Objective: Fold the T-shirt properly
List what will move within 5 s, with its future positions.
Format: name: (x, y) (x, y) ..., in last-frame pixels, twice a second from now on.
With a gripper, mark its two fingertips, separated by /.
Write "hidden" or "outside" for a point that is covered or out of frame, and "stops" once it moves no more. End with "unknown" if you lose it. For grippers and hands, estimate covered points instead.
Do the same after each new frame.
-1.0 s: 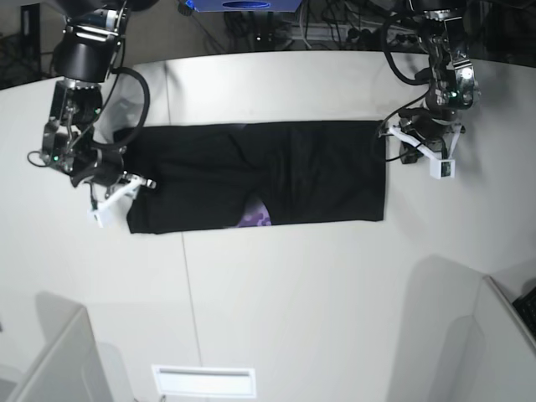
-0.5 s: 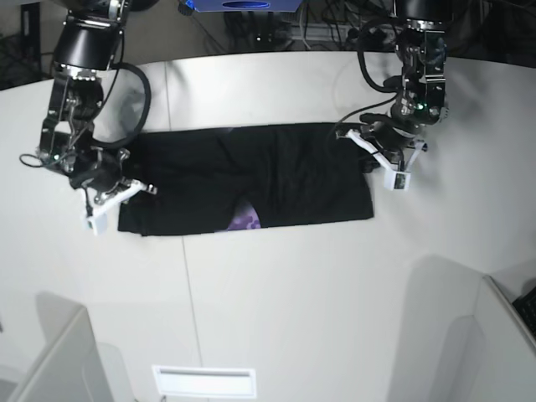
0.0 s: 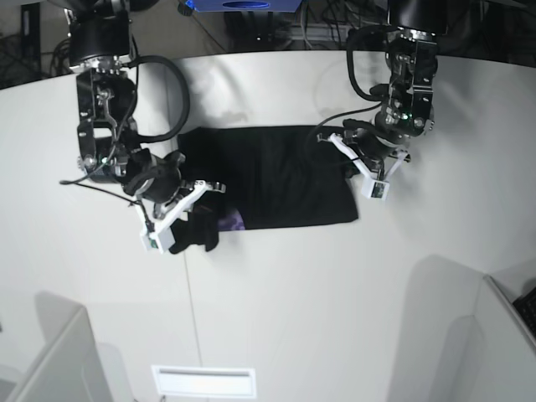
black T-shirt with sun print: (262, 180) (269, 181) (278, 180) (285, 179) (288, 177) (289, 176) (291, 175) (294, 173) (294, 173) (294, 173) (289, 166)
robot's left gripper: (337, 173)/(337, 172) (328, 165)/(328, 165) (333, 167)/(333, 167) (354, 156)/(353, 156) (417, 146)/(417, 146) (435, 147)/(434, 147) (453, 149)/(453, 149) (429, 148)/(429, 148) (400, 173)/(369, 183) (351, 183)/(324, 194) (325, 177)/(320, 177)
robot's right gripper: (206, 215)/(204, 214) (242, 220)/(239, 220) (281, 208)/(278, 208) (300, 213)/(297, 213) (308, 208)/(305, 207) (341, 191)/(313, 191) (421, 162)/(394, 180) (287, 220)/(277, 221) (182, 189)/(182, 189) (171, 178)/(171, 178) (125, 173)/(125, 173)

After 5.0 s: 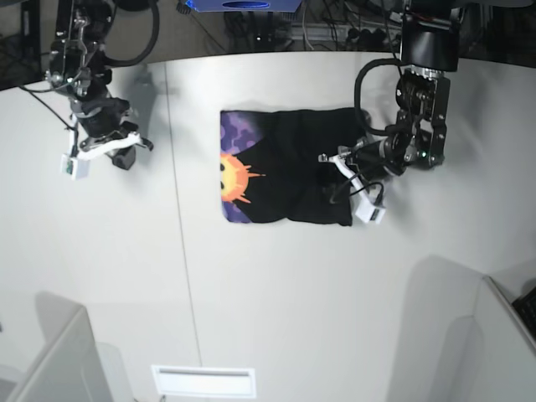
black T-shirt with sun print: (289, 166) (275, 158) (263, 145) (256, 136) (255, 141) (259, 149) stops
robot's left gripper: (325, 177)/(320, 177) (298, 191)/(294, 186) (260, 186)/(259, 179) (247, 175)/(249, 169) (243, 180)/(244, 174) (228, 265)/(227, 226) (359, 236)/(359, 236) (425, 96)/(424, 96) (402, 12)/(402, 12) outside outside
robot's right gripper: (125, 173)/(125, 173) (107, 147)/(107, 147) (127, 128)/(127, 128) (130, 119)/(130, 119) (130, 120)/(130, 120) (129, 124)/(129, 124) (112, 129)/(112, 129) (97, 104)/(97, 104) (100, 27)/(100, 27) outside outside

